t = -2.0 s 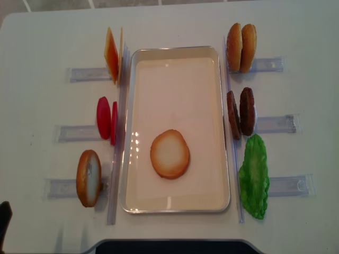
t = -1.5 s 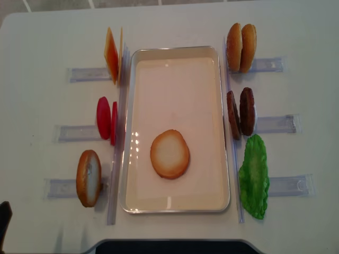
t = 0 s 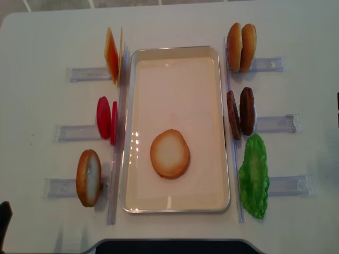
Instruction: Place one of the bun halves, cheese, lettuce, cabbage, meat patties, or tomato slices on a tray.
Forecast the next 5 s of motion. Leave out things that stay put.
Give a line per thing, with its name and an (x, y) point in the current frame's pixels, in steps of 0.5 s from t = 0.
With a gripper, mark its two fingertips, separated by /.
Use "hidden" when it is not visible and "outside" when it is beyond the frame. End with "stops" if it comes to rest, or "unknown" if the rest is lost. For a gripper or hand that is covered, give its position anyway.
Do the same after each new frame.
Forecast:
green lettuce leaf: (254, 170) (254, 170) (254, 170) (254, 170) (254, 170) (254, 170) (246, 169) (238, 167) (223, 163) (194, 162) (164, 162)
right black gripper: outside (321, 99)/(320, 126) (284, 116)/(283, 142) (247, 139)/(254, 160) (240, 144)/(255, 161) (237, 150)/(255, 165) (235, 150)/(250, 163) (234, 149)/(244, 161) (227, 146)/(233, 158) (198, 148)/(203, 156) (170, 149)/(173, 155)

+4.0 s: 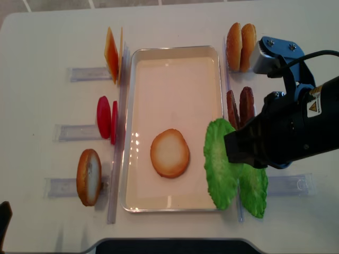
green lettuce leaf: (223, 163) (194, 162) (164, 162) (150, 157) (157, 148) (161, 145) (164, 147) (169, 151) stops
right black gripper: (227, 146)/(233, 158) (198, 148)/(203, 156) (170, 149)/(173, 155) (156, 146)/(159, 150) (161, 139)/(165, 143) (167, 137)/(170, 141) (170, 139)/(177, 143) (172, 140)/(190, 146) (183, 129)/(203, 140) (261, 109)/(278, 121) (323, 108)/(331, 121)

